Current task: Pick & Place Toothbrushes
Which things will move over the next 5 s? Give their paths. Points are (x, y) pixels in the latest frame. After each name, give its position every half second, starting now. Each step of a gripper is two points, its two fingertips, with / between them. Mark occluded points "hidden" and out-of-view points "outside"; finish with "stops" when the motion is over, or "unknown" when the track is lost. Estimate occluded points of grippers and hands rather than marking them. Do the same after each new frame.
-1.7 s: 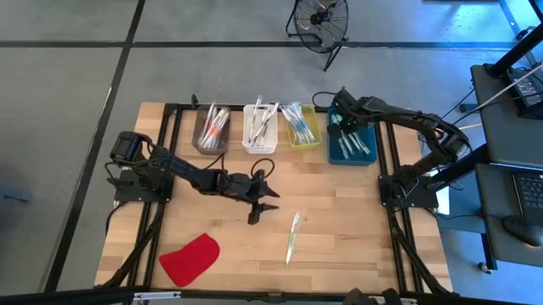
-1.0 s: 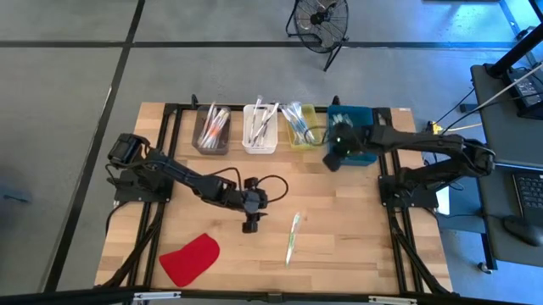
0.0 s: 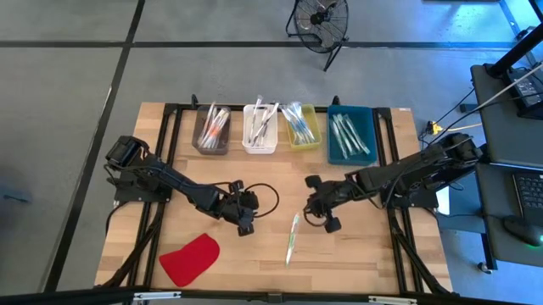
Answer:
wrapped green toothbrush: (293, 238) (293, 238) (293, 238) (291, 238) (287, 232) (289, 229) (294, 227) (302, 207) (314, 178) (324, 150) (337, 132)
robot's right gripper: (304, 212)/(304, 210) (303, 227)/(297, 218) (298, 228)/(291, 218) (296, 226)/(291, 216) (298, 222)/(296, 219) (300, 220)/(299, 219) (308, 217)/(308, 216) (315, 202)/(315, 201) (325, 178)/(325, 178) (333, 156)/(334, 155) (347, 140)/(348, 140)

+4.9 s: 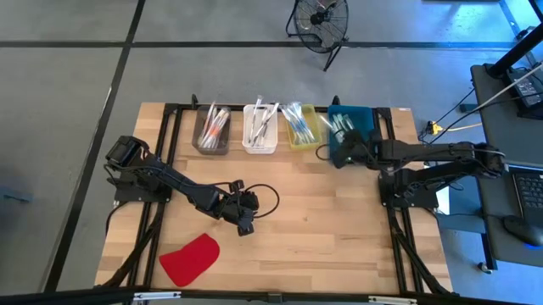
robot's left gripper: (254, 202)/(257, 212) (254, 202)/(257, 212) (254, 202)/(256, 212) (254, 202)/(257, 212) (265, 206)/(265, 216) (266, 198)/(267, 209) (271, 190)/(270, 200) (251, 174)/(250, 184) (230, 168)/(228, 179) (223, 168)/(222, 177) (220, 162)/(222, 170)
robot's right gripper: (345, 142)/(346, 142) (354, 136)/(355, 135) (358, 139)/(359, 138) (356, 143)/(357, 143) (353, 146)/(355, 146) (349, 148)/(357, 144) (348, 147)/(358, 140) (339, 155)/(345, 144) (328, 169)/(330, 154) (328, 177)/(327, 162) (330, 174)/(329, 160)

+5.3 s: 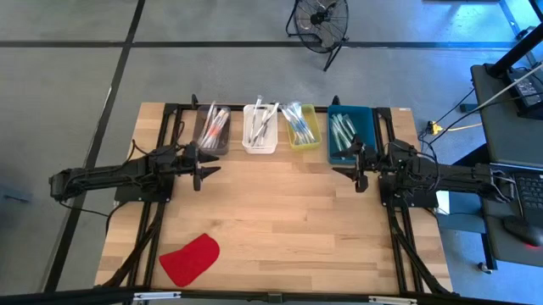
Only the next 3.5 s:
robot's right gripper: (332, 168)/(331, 154) (338, 178)/(336, 166) (340, 188)/(336, 176) (346, 195)/(338, 181) stops

